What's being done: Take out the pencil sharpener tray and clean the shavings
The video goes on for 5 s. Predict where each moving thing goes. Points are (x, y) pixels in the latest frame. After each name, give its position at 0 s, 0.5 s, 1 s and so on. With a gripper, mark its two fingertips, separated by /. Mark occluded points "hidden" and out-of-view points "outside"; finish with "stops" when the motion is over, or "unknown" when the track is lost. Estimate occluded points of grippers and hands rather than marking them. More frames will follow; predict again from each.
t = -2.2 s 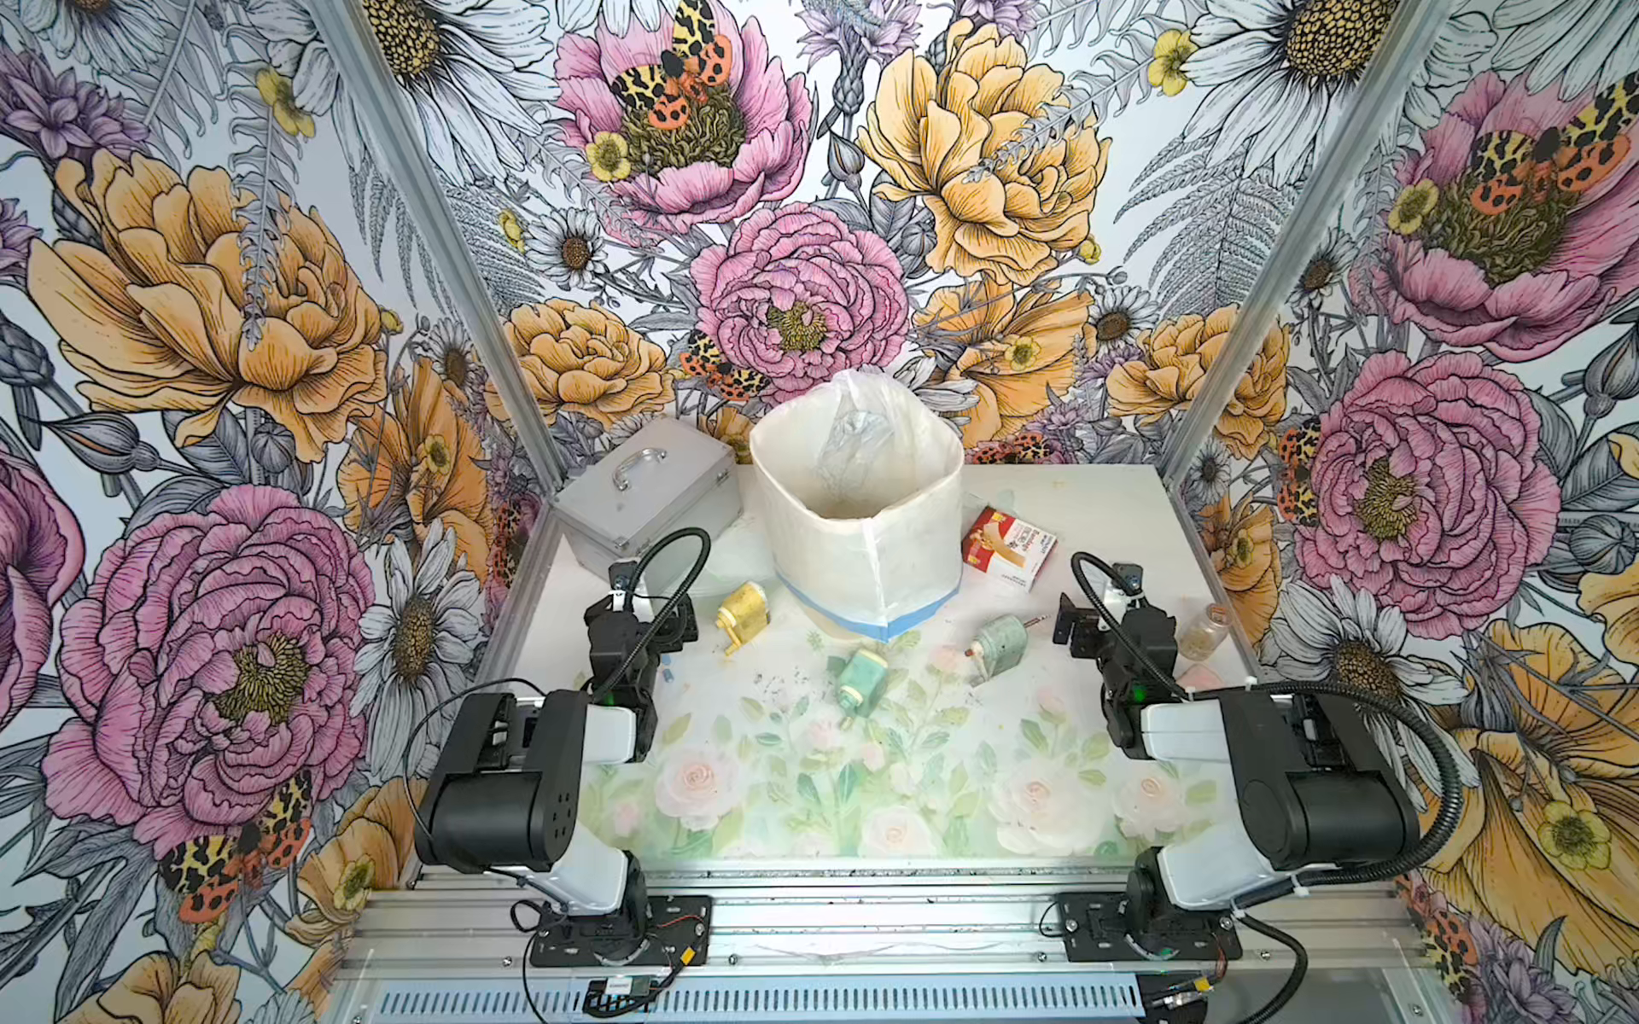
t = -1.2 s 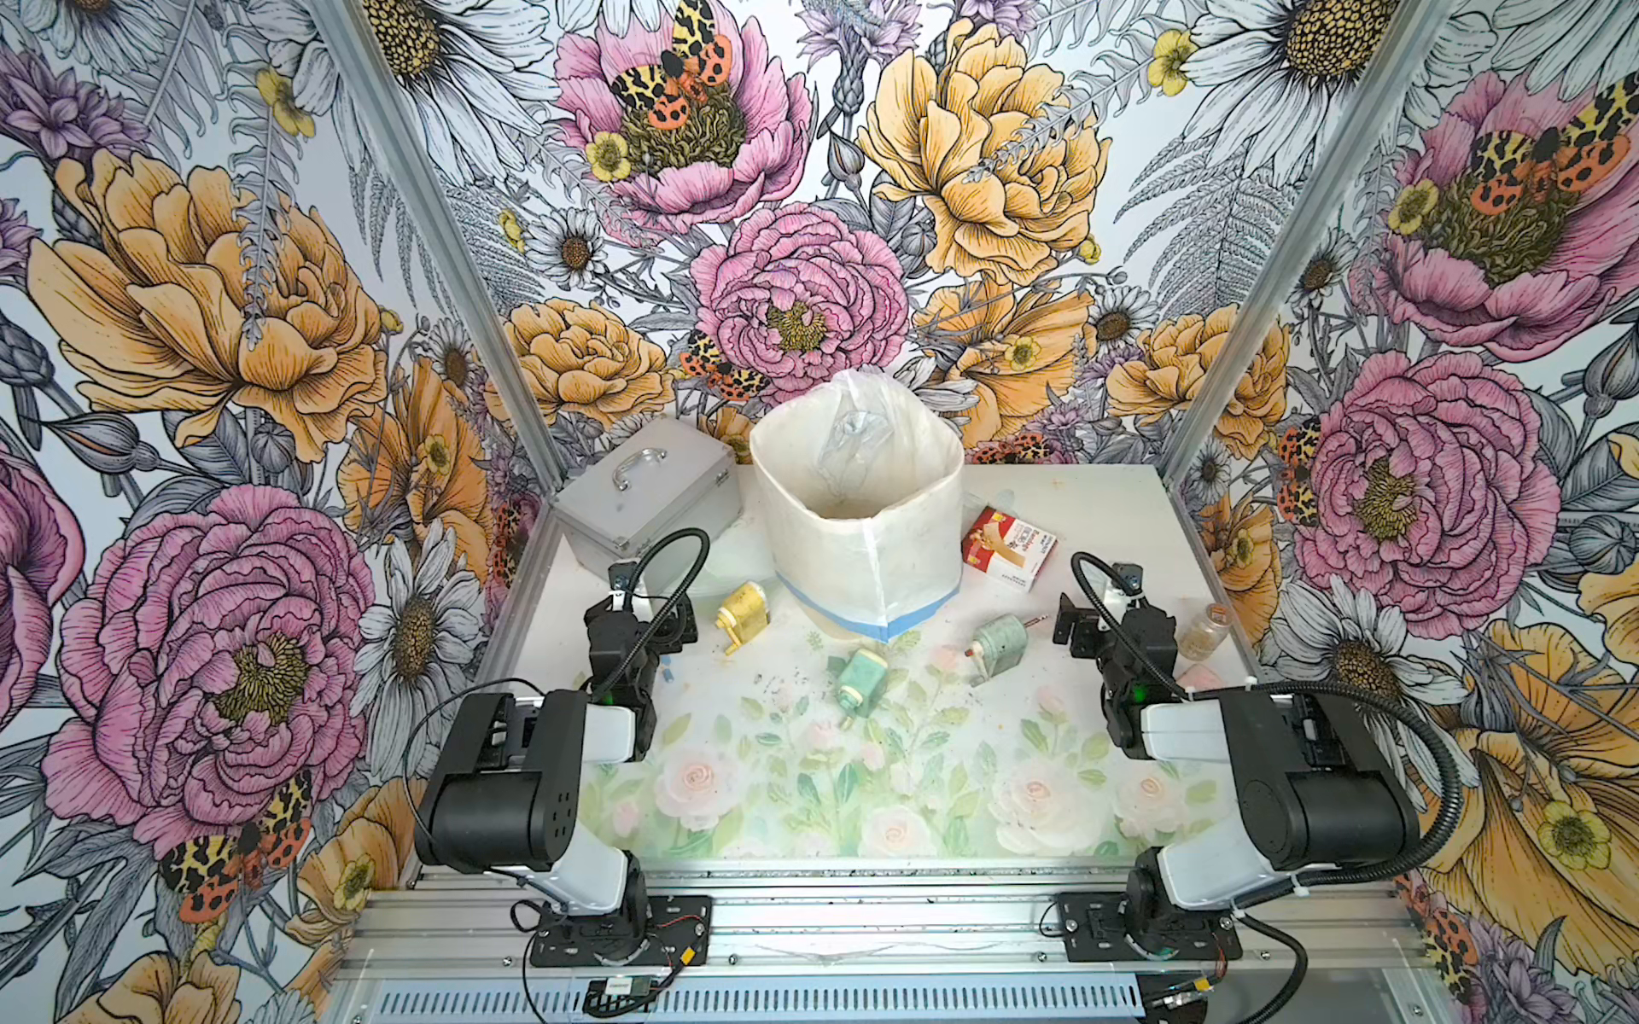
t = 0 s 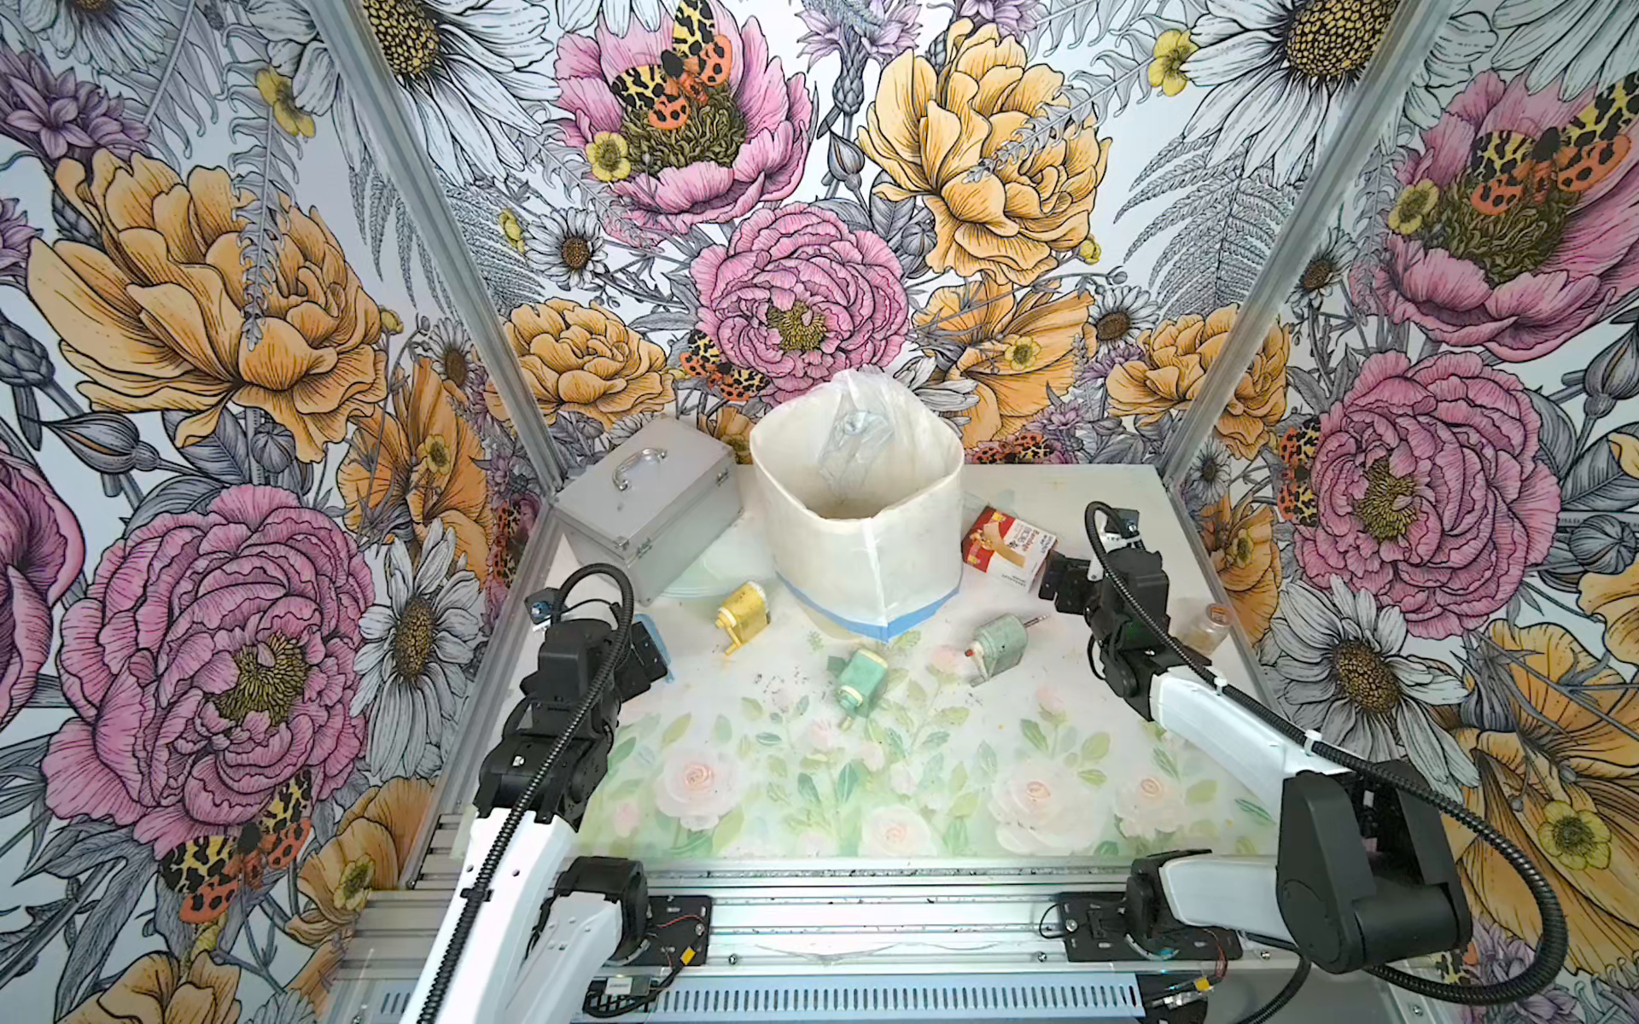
robot's left gripper: (566, 667)/(637, 632) (513, 731)/(579, 678) (500, 750)/(557, 690) (520, 749)/(575, 691) (535, 751)/(587, 694) (541, 760)/(586, 704) (543, 760)/(577, 716) (554, 754)/(577, 724) (580, 743)/(605, 716) (661, 733)/(691, 715) (713, 725)/(749, 719)
robot's right gripper: (1049, 553)/(1112, 562) (994, 563)/(1052, 565) (981, 553)/(1037, 554) (973, 556)/(1027, 557) (972, 556)/(1026, 558) (972, 556)/(1026, 558) (973, 554)/(1027, 556) (972, 553)/(1026, 556) (971, 553)/(1024, 555) (961, 558)/(1013, 559) (940, 574)/(994, 571)

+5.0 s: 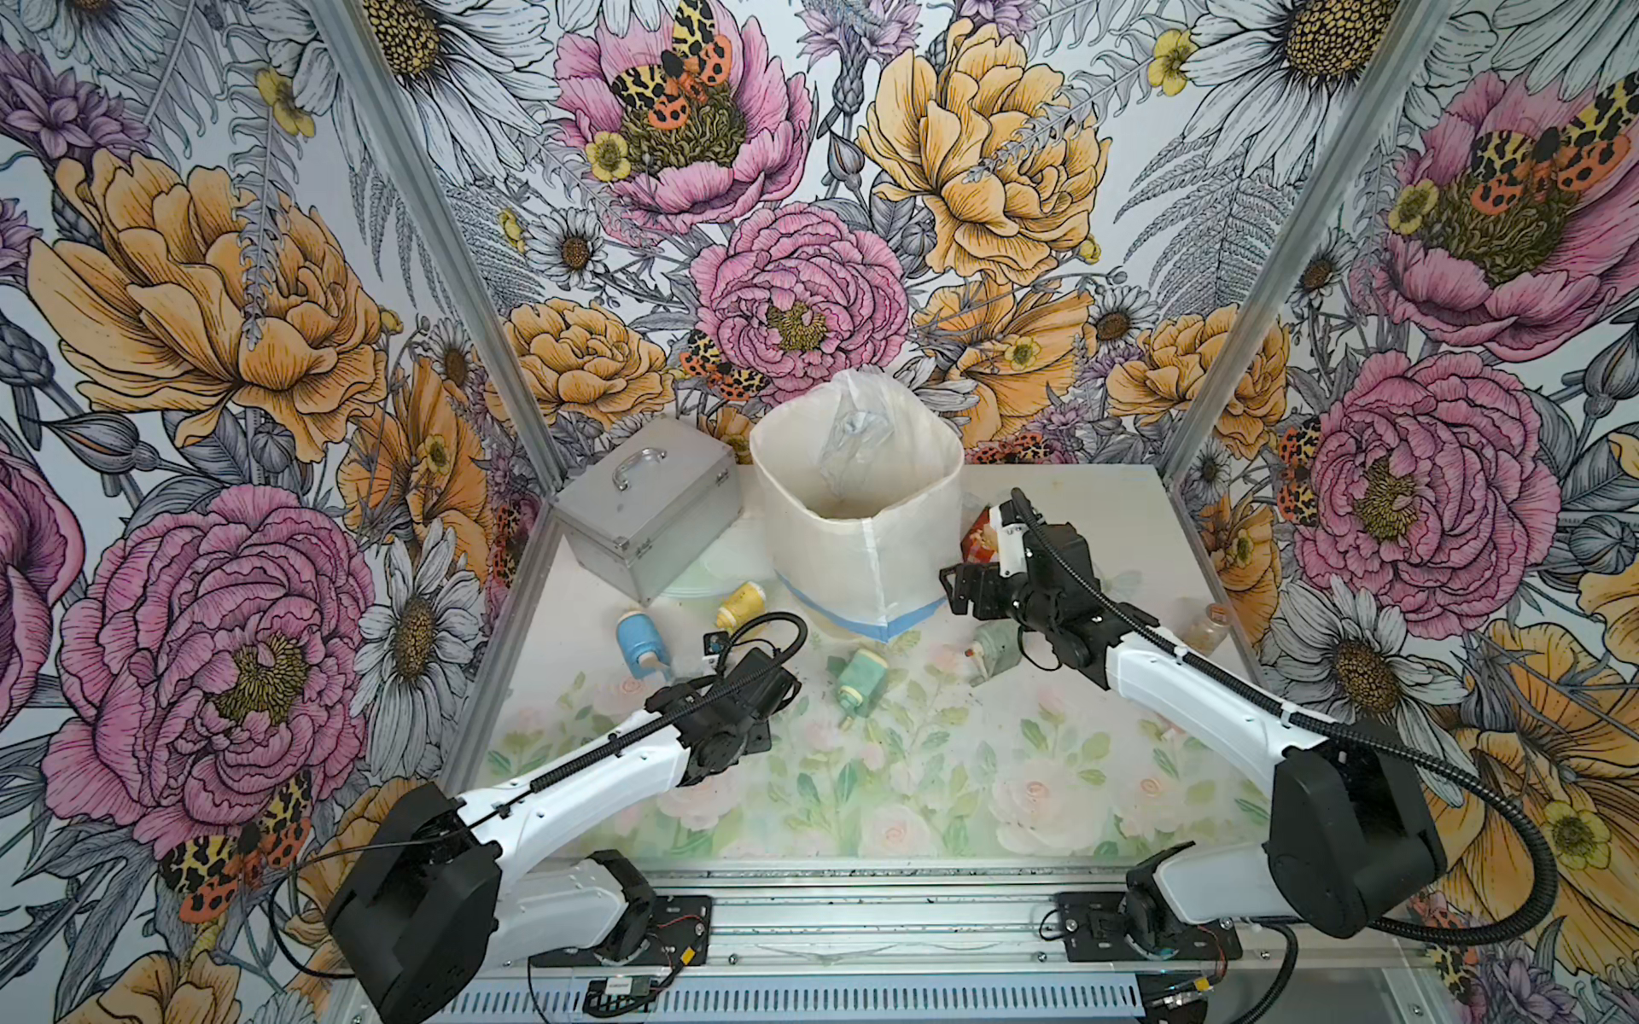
grey-green pencil sharpener: hidden hidden (697, 694) hidden hidden hidden hidden hidden (798, 650) (805, 635) (808, 660)
robot's left gripper: (713, 725)/(749, 719) (675, 737)/(726, 718) (646, 746)/(713, 715) (660, 733)/(723, 700) (658, 718)/(711, 682) (669, 705)/(704, 685) (694, 698)/(734, 686) (709, 678)/(752, 674) (786, 637)/(824, 651) (809, 624)/(835, 651) (822, 643)/(834, 675)
robot's right gripper: (940, 574)/(994, 571) (917, 588)/(970, 579) (913, 593)/(967, 583) (908, 591)/(962, 580) (909, 596)/(964, 583) (904, 590)/(959, 576) (914, 591)/(970, 576) (911, 612)/(966, 593) (903, 635)/(948, 606) (914, 662)/(952, 626) (898, 670)/(916, 636)

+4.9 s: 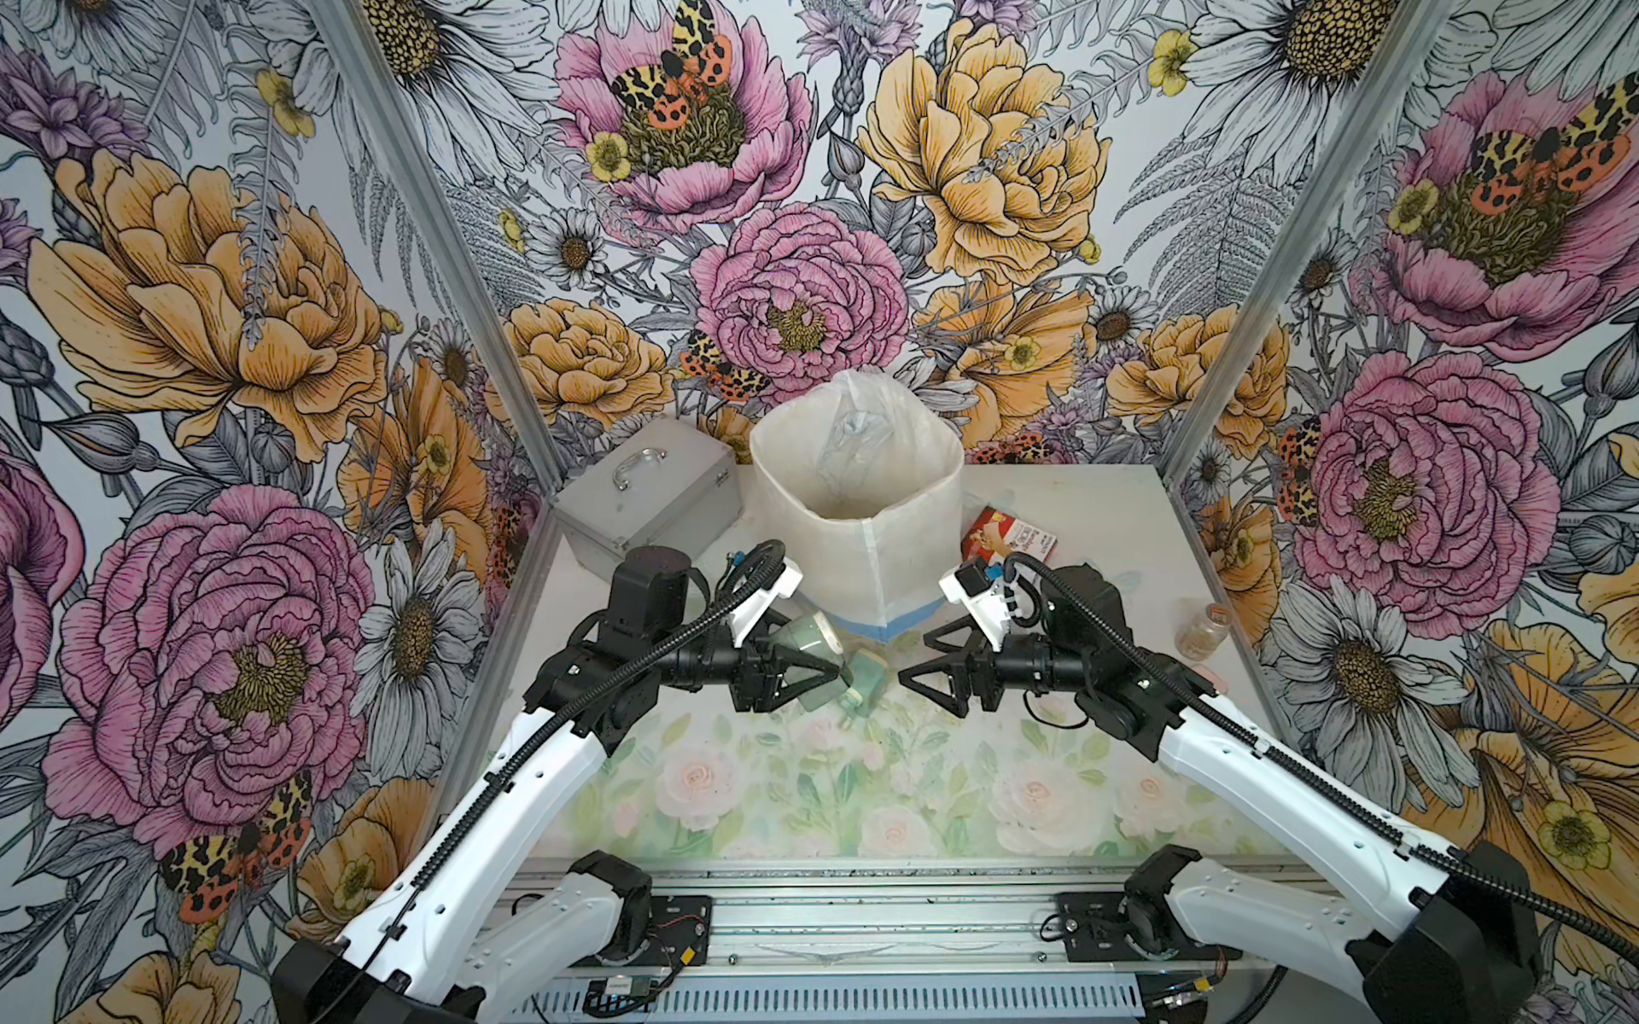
grey-green pencil sharpener: (807, 655) (814, 676) (817, 685) (818, 686) (819, 686) (823, 685) (824, 684) (822, 685) (821, 685) (818, 682) (807, 671)
translucent shavings tray: (827, 671) (834, 692) (837, 700) (838, 701) (840, 701) (844, 699) (846, 696) (847, 696) (846, 695) (849, 691) (858, 672)
robot's left gripper: (820, 641)/(835, 671) (834, 661)/(836, 694) (840, 671)/(840, 704) (840, 671)/(840, 704) (843, 674)/(843, 706) (847, 669)/(848, 703) (846, 667)/(847, 701) (843, 670)/(844, 703) (842, 671)/(844, 704) (842, 672)/(843, 705) (832, 659)/(836, 692)
robot's right gripper: (900, 676)/(923, 642) (888, 687)/(886, 645) (853, 724)/(849, 675) (845, 718)/(842, 682) (848, 717)/(846, 684) (856, 709)/(854, 678) (867, 702)/(865, 670) (860, 710)/(857, 679) (853, 712)/(849, 676) (851, 711)/(847, 682) (875, 679)/(876, 651)

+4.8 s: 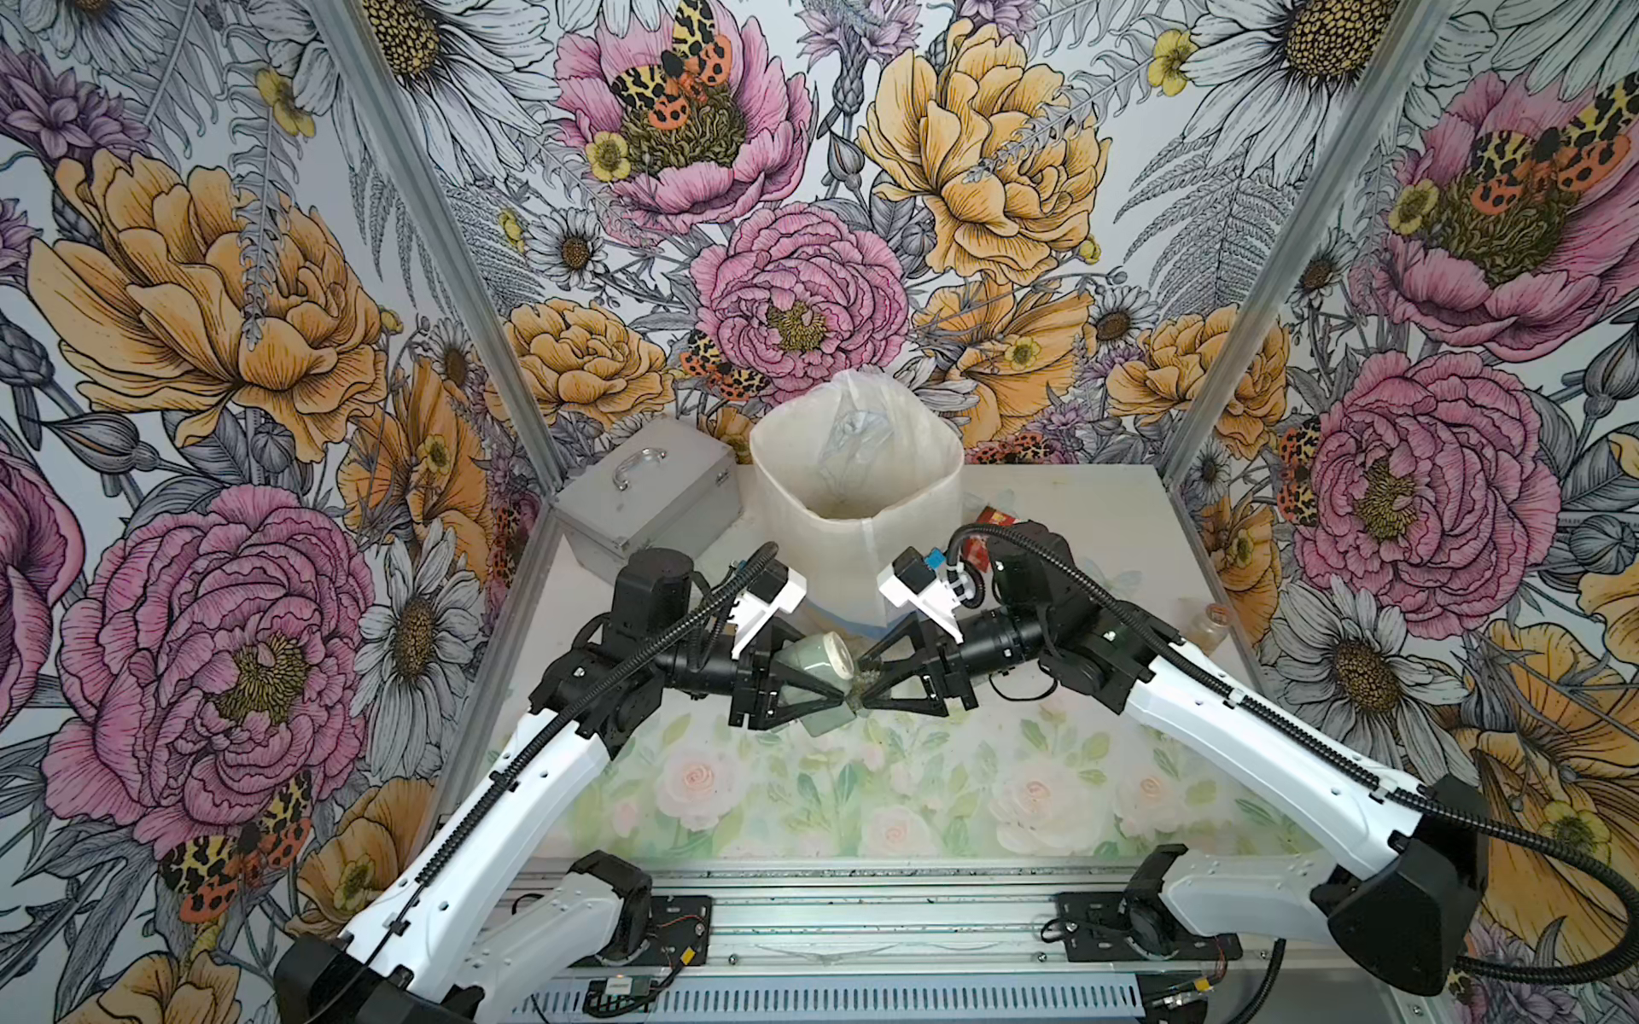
grey-green pencil sharpener: (817, 681) (791, 655) (753, 617) (718, 610) (707, 640) hidden hidden hidden hidden hidden hidden
translucent shavings tray: (850, 689) (871, 648) (852, 571) (836, 503) (827, 456) (814, 443) (809, 430) (819, 436) (835, 433) (853, 431) (863, 448)
robot's left gripper: (838, 666)/(841, 699) (807, 637)/(821, 668) (761, 600)/(788, 623) (705, 605)/(740, 607) (688, 634)/(729, 631) (693, 656)/(737, 653) (682, 678)/(725, 671) (691, 680)/(734, 674) (699, 686)/(742, 682) (690, 684)/(734, 678) (665, 693)/(707, 680)
robot's right gripper: (864, 695)/(861, 666) (882, 655)/(887, 628) (865, 588)/(878, 566) (843, 497)/(861, 487) (834, 451)/(853, 455) (818, 427)/(831, 450) (813, 408)/(815, 446) (829, 404)/(822, 444) (846, 411)/(834, 451) (860, 398)/(854, 439) (848, 431)/(859, 463)

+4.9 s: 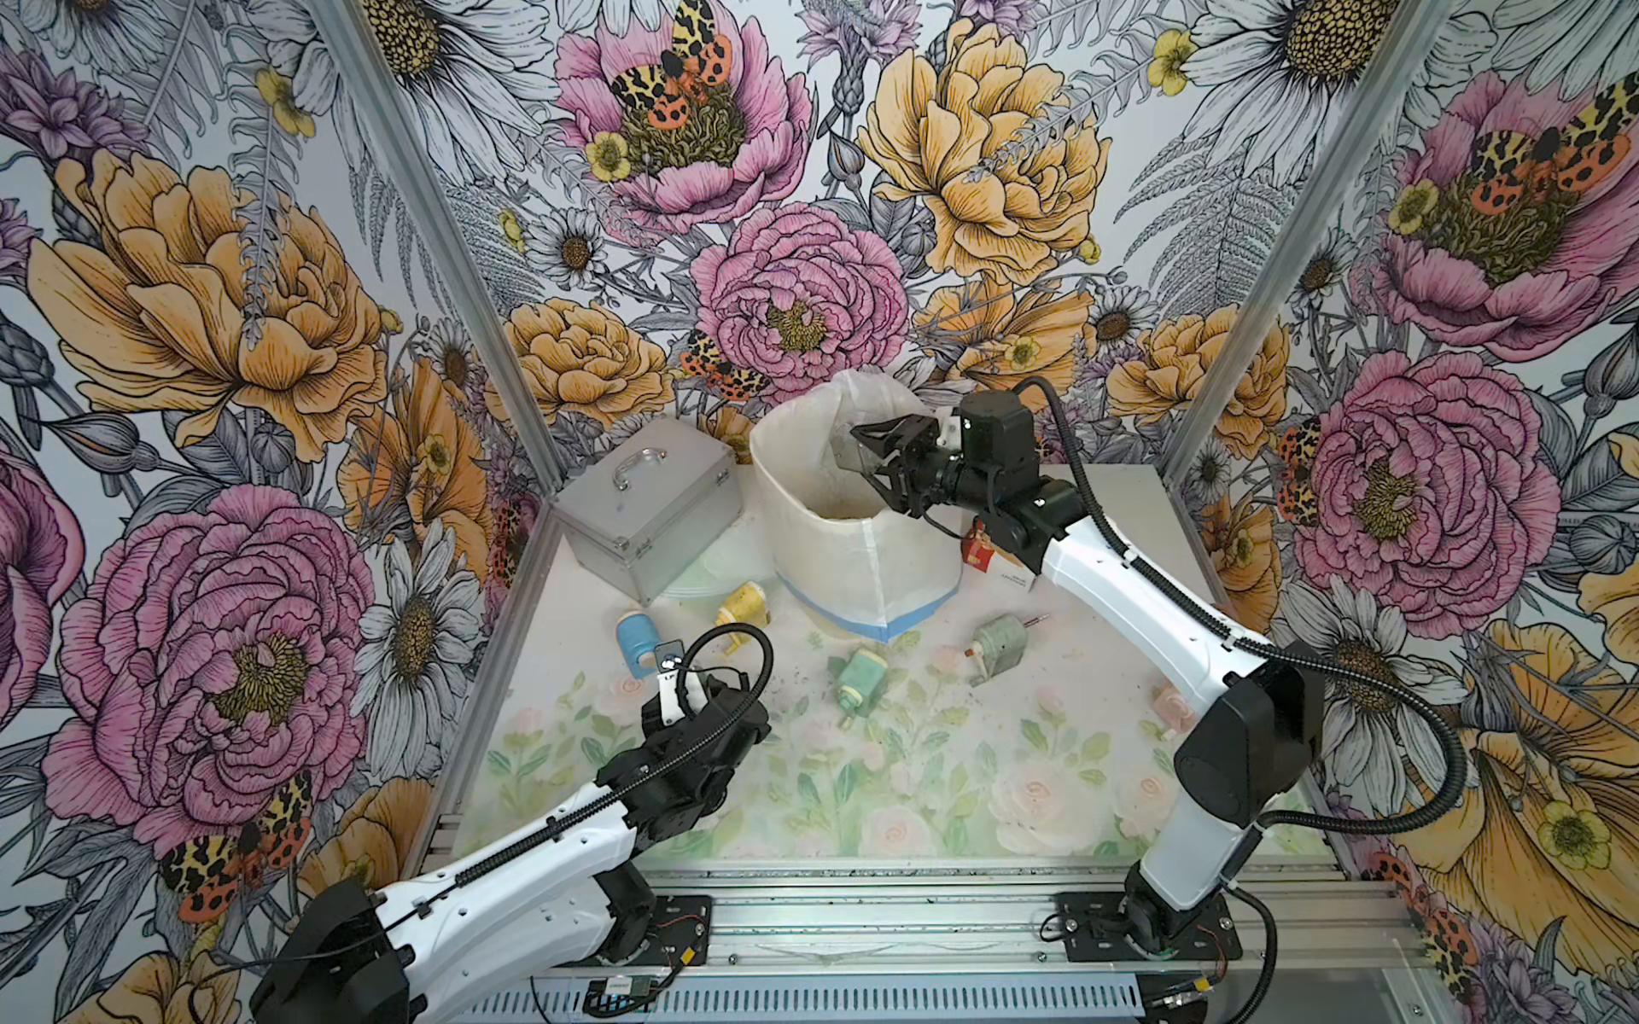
robot's left gripper: (666, 692)/(709, 680) (653, 717)/(691, 697) (662, 717)/(697, 694) (654, 721)/(698, 690) (644, 724)/(699, 682) (635, 698)/(699, 660) (612, 682)/(679, 642) (592, 694)/(657, 651) (593, 688)/(657, 646) (575, 692)/(634, 644) (590, 677)/(648, 633)
robot's right gripper: (856, 430)/(864, 465) (867, 434)/(891, 452) (915, 455)/(948, 459) (935, 479)/(970, 480) (943, 504)/(978, 505) (960, 563)/(996, 561) (944, 643)/(980, 635) (926, 710)/(961, 699) (909, 714)/(944, 710) (908, 731)/(943, 734) (900, 742)/(945, 747)

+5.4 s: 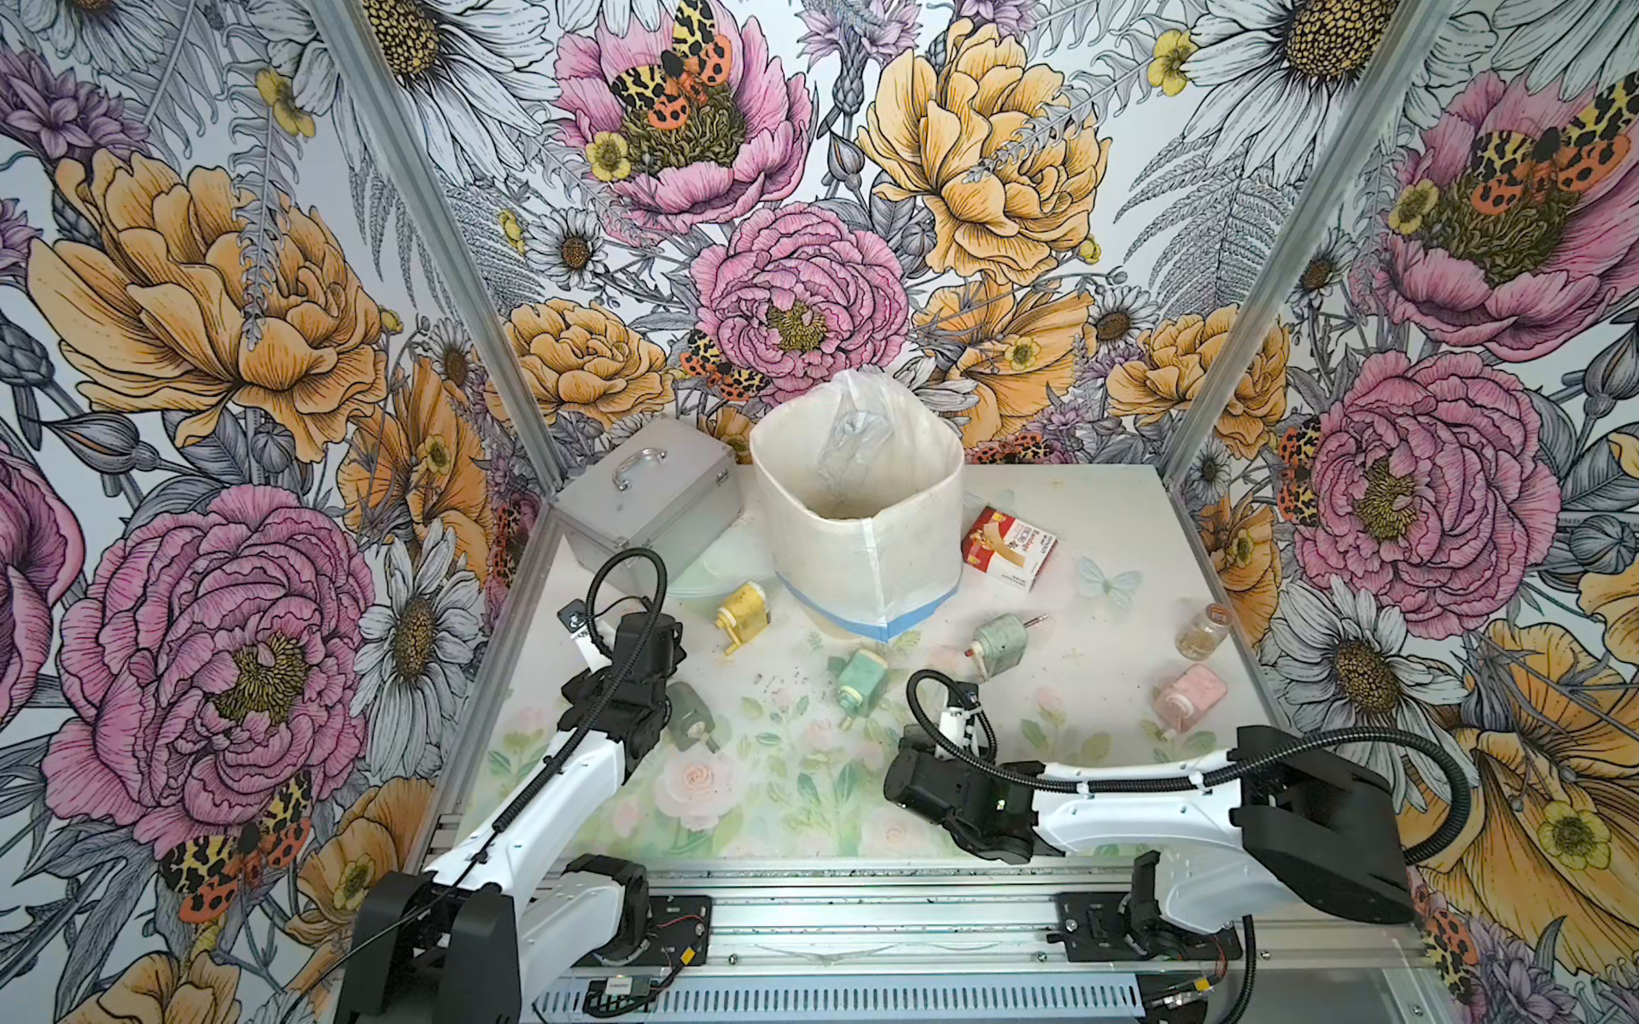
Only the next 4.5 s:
robot's left gripper: (588, 675)/(645, 631) (601, 660)/(658, 620) (616, 654)/(671, 618) (622, 660)/(673, 628) (626, 664)/(673, 636) (629, 665)/(668, 640) (631, 662)/(665, 641) (619, 643)/(656, 623) (634, 623)/(675, 607) (693, 619)/(733, 615)
robot's right gripper: (902, 743)/(951, 750) (910, 714)/(968, 717) (948, 663)/(1006, 671) (963, 652)/(1020, 662) (972, 645)/(1027, 656) (972, 646)/(1027, 657) (970, 648)/(1025, 659) (964, 654)/(1019, 662) (942, 656)/(998, 652) (909, 671)/(958, 649)

